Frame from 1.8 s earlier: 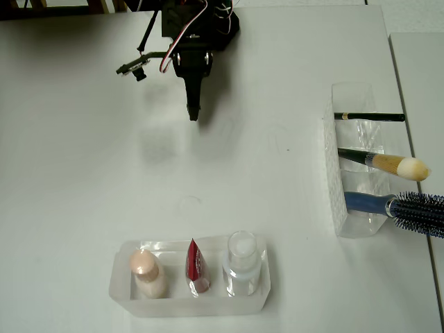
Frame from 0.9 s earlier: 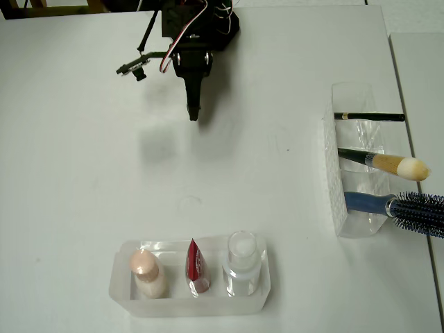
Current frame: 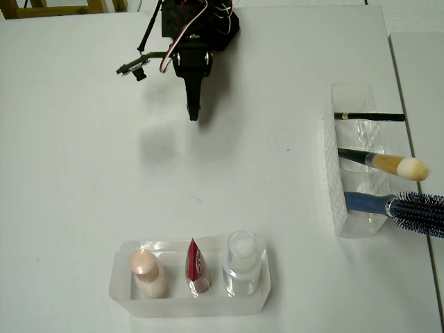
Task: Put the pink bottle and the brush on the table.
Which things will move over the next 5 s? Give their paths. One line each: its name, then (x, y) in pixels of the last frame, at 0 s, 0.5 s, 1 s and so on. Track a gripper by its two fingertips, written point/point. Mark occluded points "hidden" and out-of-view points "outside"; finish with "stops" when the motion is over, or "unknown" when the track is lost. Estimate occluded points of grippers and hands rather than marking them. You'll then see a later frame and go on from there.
gripper: (192, 121)/(192, 121) (192, 121)/(192, 121) (191, 121)/(191, 121) (193, 121)/(193, 121) (192, 120)/(192, 120) (188, 109)/(188, 109) (185, 105)/(185, 105) (181, 101)/(181, 101) (163, 117)/(163, 117) (156, 138)/(156, 138) (151, 162)/(151, 162)

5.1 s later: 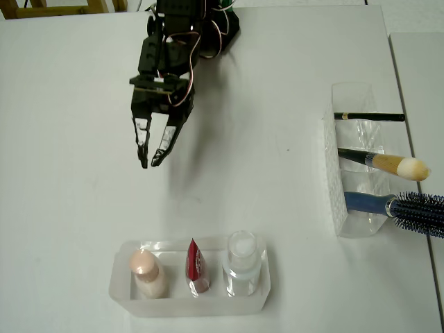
gripper: (149, 166)/(149, 166) (141, 193)/(141, 193) (124, 220)/(139, 223) (123, 235)/(158, 242) (116, 255)/(160, 264) (112, 270)/(169, 281) (118, 283)/(175, 293) (128, 293)/(156, 297) (127, 293)/(148, 296) (130, 293)/(146, 295) (131, 293)/(144, 295)

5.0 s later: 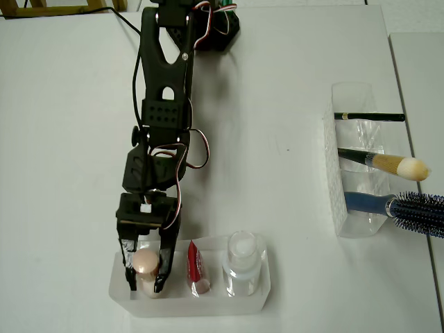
pink nail polish bottle: (149, 273) (141, 257) (142, 212) (144, 164) (111, 128) (76, 103) (54, 86) (47, 81) (47, 85) (48, 85) (56, 89)
gripper: (131, 293)/(144, 295) (120, 275)/(134, 277) (119, 231)/(133, 234) (127, 176)/(140, 178) (94, 141)/(106, 145) (52, 111)/(61, 118) (26, 85)/(33, 93) (14, 75)/(20, 83) (21, 81)/(26, 89) (20, 79)/(25, 87) (27, 84)/(32, 92)

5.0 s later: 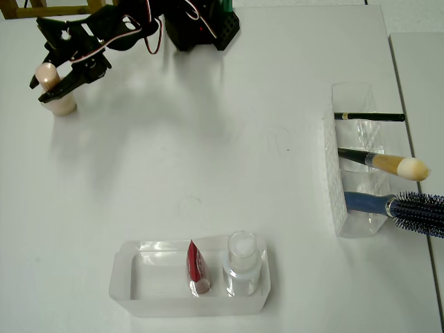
gripper: (27, 84)/(32, 92) (31, 85)/(36, 93) (38, 90)/(44, 99) (41, 91)/(57, 115) (44, 87)/(72, 128) (35, 77)/(71, 127) (16, 62)/(56, 114) (18, 58)/(57, 103) (59, 94)/(105, 117) (149, 118)/(208, 119) (259, 140)/(318, 123)

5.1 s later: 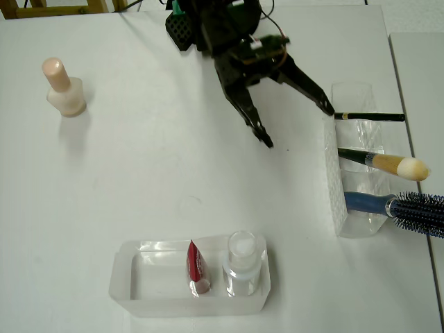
makeup brush with cream bristles: (385, 162) (385, 162) (385, 162) (385, 162) (385, 162) (385, 163) (384, 160) (383, 153) (384, 139) (366, 116) (315, 99)
gripper: (273, 147)/(329, 128) (334, 166)/(375, 144) (358, 175)/(394, 150) (387, 184)/(421, 157) (385, 189)/(409, 170) (394, 187)/(408, 176) (398, 182)/(401, 179) (398, 183)/(400, 180) (400, 164)/(403, 161) (403, 129)/(406, 126) (328, 123)/(332, 121)

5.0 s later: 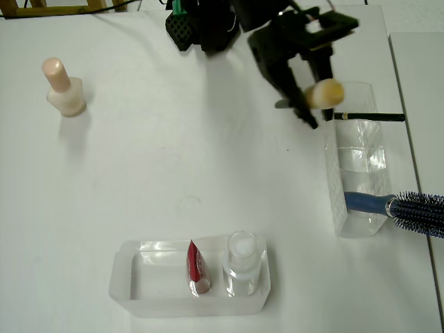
makeup brush with cream bristles: (312, 98) (229, 89) (167, 83) (121, 84) (92, 100) (96, 105) (101, 113) (103, 119) (101, 125) (99, 129) (99, 129)
gripper: (321, 123)/(325, 122) (222, 121)/(226, 120) (155, 108)/(159, 108) (109, 100)/(112, 101) (76, 124)/(80, 125) (88, 129)/(91, 130) (92, 135)/(95, 136) (94, 139)/(97, 140) (89, 146)/(96, 148) (84, 148)/(112, 157) (77, 143)/(120, 155)

